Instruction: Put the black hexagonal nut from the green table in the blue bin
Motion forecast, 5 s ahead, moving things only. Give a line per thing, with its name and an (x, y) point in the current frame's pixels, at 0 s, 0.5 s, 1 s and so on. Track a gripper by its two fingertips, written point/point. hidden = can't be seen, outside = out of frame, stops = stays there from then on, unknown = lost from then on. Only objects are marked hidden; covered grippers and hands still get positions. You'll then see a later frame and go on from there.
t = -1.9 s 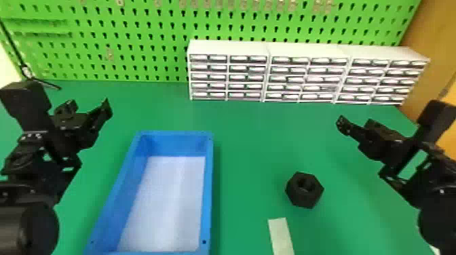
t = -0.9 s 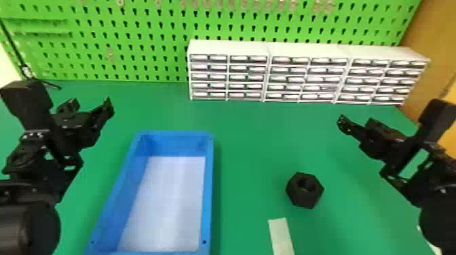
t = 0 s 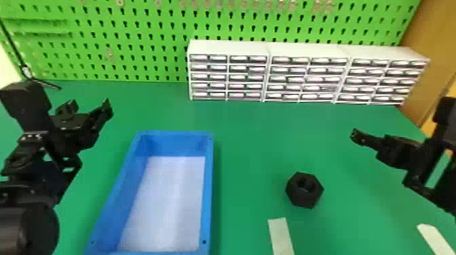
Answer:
robot's right gripper: (353, 131)/(382, 137) (349, 150)/(379, 155) (334, 165)/(364, 169) (325, 174)/(356, 176) (324, 174)/(355, 176) (322, 173)/(353, 175) (321, 173)/(352, 174) (321, 172)/(352, 174) (320, 172)/(351, 173) (319, 172)/(350, 173) (315, 173)/(344, 174)

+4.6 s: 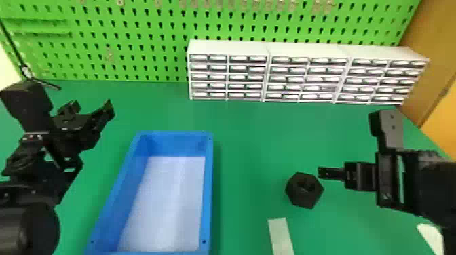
robot's right gripper: (319, 171)/(350, 172) (313, 174)/(342, 174) (301, 179)/(329, 179) (294, 179)/(321, 178) (287, 179)/(314, 176) (280, 183)/(307, 179) (277, 183)/(303, 178) (275, 183)/(301, 178) (275, 187)/(300, 183) stops

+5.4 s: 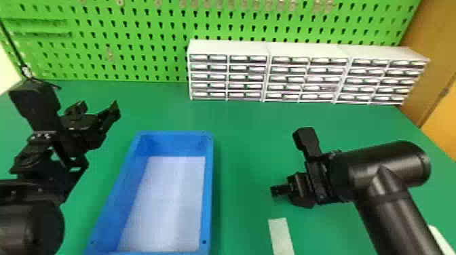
black hexagonal nut: (304, 190) (299, 190) (295, 189) (302, 171) (313, 150) (315, 111) (297, 86) (255, 88) (213, 90) (194, 113) (180, 131)
robot's right gripper: (272, 192)/(297, 187) (275, 191)/(290, 188) (277, 190)/(285, 188) (280, 186)/(285, 184) (298, 155)/(304, 154) (307, 104)/(313, 103) (287, 77)/(294, 76) (241, 80)/(247, 78) (198, 96)/(204, 93) (172, 121)/(177, 118) (166, 139)/(172, 136)

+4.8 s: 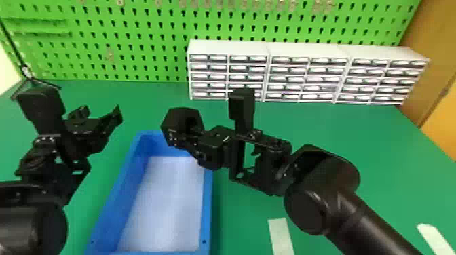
black hexagonal nut: (182, 127) (177, 138) (174, 141) (181, 144) (189, 147) (182, 160) (175, 173) (172, 179) stops
robot's right gripper: (167, 131)/(173, 128) (162, 144)/(168, 140) (158, 146)/(164, 143) (154, 148)/(169, 140) (156, 157)/(184, 143) (160, 164)/(187, 153) (161, 166)/(188, 155) (166, 162)/(193, 151) (185, 145)/(212, 137) (216, 128)/(242, 124) (260, 118)/(286, 120)

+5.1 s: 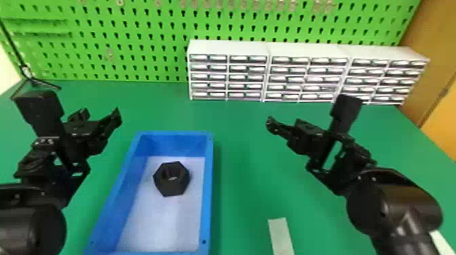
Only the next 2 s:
robot's left gripper: (86, 111)/(115, 110) (88, 102)/(117, 101) stops
robot's right gripper: (269, 118)/(295, 120) (305, 123)/(333, 128) (335, 130)/(364, 137) (338, 129)/(368, 136) (337, 125)/(368, 131)

